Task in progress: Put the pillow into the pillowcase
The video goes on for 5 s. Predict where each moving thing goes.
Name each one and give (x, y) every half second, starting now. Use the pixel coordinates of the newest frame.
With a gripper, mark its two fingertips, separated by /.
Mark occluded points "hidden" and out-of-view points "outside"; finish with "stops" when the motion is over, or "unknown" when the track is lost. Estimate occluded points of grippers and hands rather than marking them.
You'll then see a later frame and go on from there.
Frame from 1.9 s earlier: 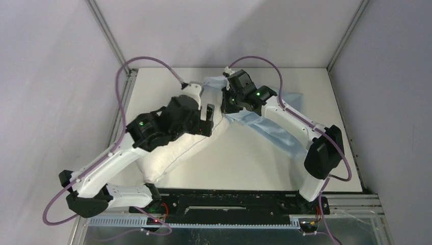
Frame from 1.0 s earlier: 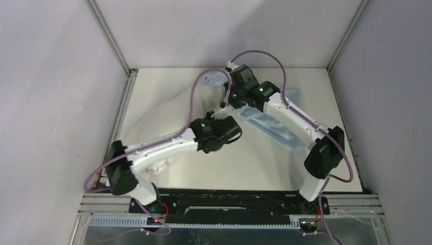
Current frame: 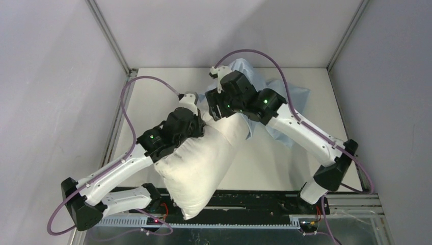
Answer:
white pillow: (204, 150) (204, 150) (204, 150) (206, 148) (213, 142) (205, 138) (201, 126) (201, 126) (207, 121) (214, 117) (226, 117)
light blue pillowcase: (262, 99) (255, 93) (255, 93) (260, 93) (270, 93) (278, 139) (284, 136) (284, 136) (289, 130) (284, 122) (287, 124)
robot's left gripper: (204, 123)/(204, 123) (205, 123)/(205, 123) (205, 122)/(205, 122) (205, 122)/(205, 122) (211, 115)/(211, 115) (215, 106)/(215, 106) (184, 94)/(202, 89) (149, 142)/(168, 135) (161, 139)/(167, 135) (188, 135)/(188, 135) (196, 130)/(196, 130)
robot's right gripper: (211, 112)/(224, 105) (231, 119)/(246, 111) (235, 113)/(253, 104) (242, 116)/(253, 111) (223, 112)/(223, 112) (225, 115)/(226, 115) (222, 133)/(238, 127) (232, 159)/(245, 153) (239, 149)/(242, 148) (225, 122)/(225, 122) (230, 138)/(232, 137)

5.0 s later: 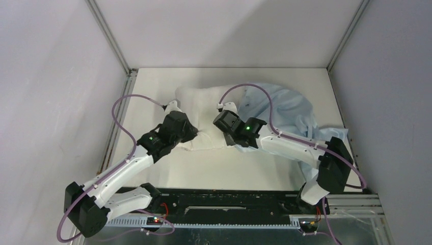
white pillow: (227, 117) (227, 117) (227, 117) (229, 120) (232, 126) (230, 133) (228, 138) (227, 137) (226, 135) (225, 134) (222, 133)
light blue pillowcase: (288, 125) (290, 125) (290, 125) (292, 125) (294, 119) (284, 105) (275, 93) (267, 90) (259, 86) stops
robot's left gripper: (197, 130)/(197, 130) (197, 130)/(197, 130) (197, 131)/(197, 131) (194, 132)/(194, 132) (210, 131)/(210, 131) (197, 125)/(217, 131) (211, 127)/(211, 127) (204, 119)/(204, 119) (202, 120)/(202, 120) (201, 120)/(201, 120) (197, 117)/(197, 117)
robot's right gripper: (229, 138)/(233, 137) (235, 149)/(247, 146) (240, 157)/(254, 155) (248, 145)/(248, 145) (248, 101)/(248, 101) (227, 110)/(227, 110) (226, 105)/(226, 105) (221, 114)/(233, 109) (253, 104)/(269, 100) (266, 97)/(266, 97) (227, 115)/(227, 115)

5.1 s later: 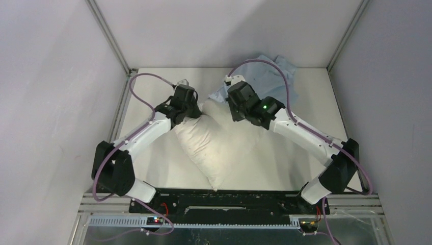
white pillow: (221, 133) (217, 129) (218, 129) (222, 125) (226, 117) (230, 110) (233, 112) (228, 128) (227, 139) (228, 132) (233, 106)
light blue pillowcase: (261, 83) (259, 85) (257, 86) (258, 83) (265, 78) (275, 84) (283, 115) (288, 137) (286, 136) (287, 133) (287, 130)
robot's left gripper: (200, 113)/(200, 113) (179, 99)/(197, 93) (183, 138)/(201, 135) (193, 143)/(209, 138) (198, 134)/(198, 134) (199, 113)/(199, 113) (201, 105)/(201, 105) (200, 134)/(200, 134) (199, 136)/(199, 136) (183, 128)/(190, 124) (177, 120)/(183, 113)
robot's right gripper: (234, 113)/(234, 113) (251, 113)/(268, 110) (260, 126)/(274, 125) (263, 119)/(271, 118) (258, 102)/(258, 102) (229, 104)/(229, 104) (217, 94)/(217, 94) (212, 121)/(224, 115) (212, 130)/(229, 121) (222, 124)/(222, 124) (244, 92)/(244, 92)

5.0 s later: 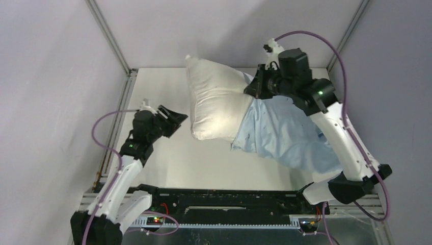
white pillow: (234, 104) (224, 105) (223, 104) (221, 105) (218, 107) (217, 107) (214, 94) (223, 83) (234, 87) stops
light blue pillowcase: (287, 129) (287, 133) (285, 134) (282, 135) (278, 137) (275, 137) (240, 134) (224, 134) (236, 138) stops
robot's left gripper: (180, 123)/(186, 115) (205, 125)/(210, 118) (218, 132)/(221, 128) (215, 124)/(215, 124) (206, 122)/(206, 122) (205, 122)/(205, 122) (204, 111)/(204, 111) (188, 52)/(188, 52) (175, 94)/(182, 92) (179, 94)/(195, 88) (194, 95)/(197, 94)
robot's right gripper: (245, 91)/(245, 91) (243, 87)/(243, 87) (242, 86)/(242, 86) (248, 87)/(249, 87) (244, 96)/(254, 95) (249, 96)/(256, 94) (254, 80)/(254, 80) (272, 52)/(272, 52) (271, 76)/(271, 76) (266, 82)/(266, 82) (263, 84)/(263, 84)

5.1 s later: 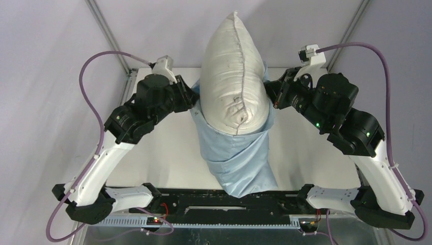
white pillow: (235, 90) (236, 91) (239, 94) (243, 98) (244, 86) (229, 82) (230, 93) (231, 109) (241, 124) (258, 123) (265, 119)
light blue pillowcase: (236, 141) (236, 142) (237, 126) (238, 109) (245, 96) (231, 94) (235, 100) (239, 110) (252, 121) (265, 122) (267, 122)
robot's left gripper: (194, 95)/(198, 95) (203, 96)/(203, 96) (191, 41)/(191, 41) outside (205, 52)/(216, 49) (153, 87)/(163, 79) (210, 141)/(215, 137) (223, 135)/(227, 131) (183, 146)/(187, 142) (205, 135)/(209, 132) (176, 141)/(181, 137)
robot's right gripper: (263, 84)/(263, 84) (261, 80)/(261, 80) (286, 43)/(286, 43) (295, 42)/(295, 42) (313, 16)/(313, 16) (263, 8)/(263, 8) (173, 54)/(173, 54) (206, 87)/(206, 87) (212, 121)/(212, 121) (208, 129)/(208, 129) (196, 142)/(196, 142)

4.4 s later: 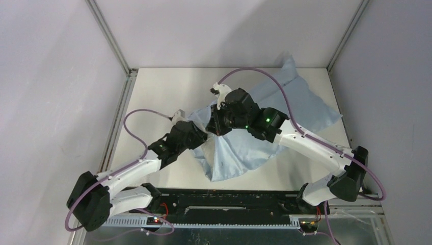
white pillow: (257, 123) (263, 120) (270, 117) (270, 117) (270, 117) (270, 117) (270, 117) (272, 116) (274, 116) stops
light blue pillowcase: (265, 122) (266, 122) (267, 122) (267, 122) (267, 122) (267, 121) (268, 121) (270, 119) (272, 118) stops
robot's left gripper: (204, 138)/(208, 135) (180, 139)/(184, 136) (172, 143)/(177, 139) (179, 141)/(185, 136) (186, 139)/(191, 135) (191, 134)/(197, 129) (196, 119)/(202, 115) (168, 120)/(177, 111) (152, 121)/(161, 110) (147, 121)/(155, 108) (158, 128)/(165, 118)
robot's right gripper: (207, 128)/(207, 128) (198, 138)/(198, 138) (196, 147)/(196, 147) (195, 139)/(195, 139) (217, 119)/(217, 119) (203, 124)/(212, 119) (197, 141)/(204, 134) (192, 149)/(198, 139) (198, 141)/(205, 128) (205, 134)/(210, 122) (210, 123)/(210, 123)

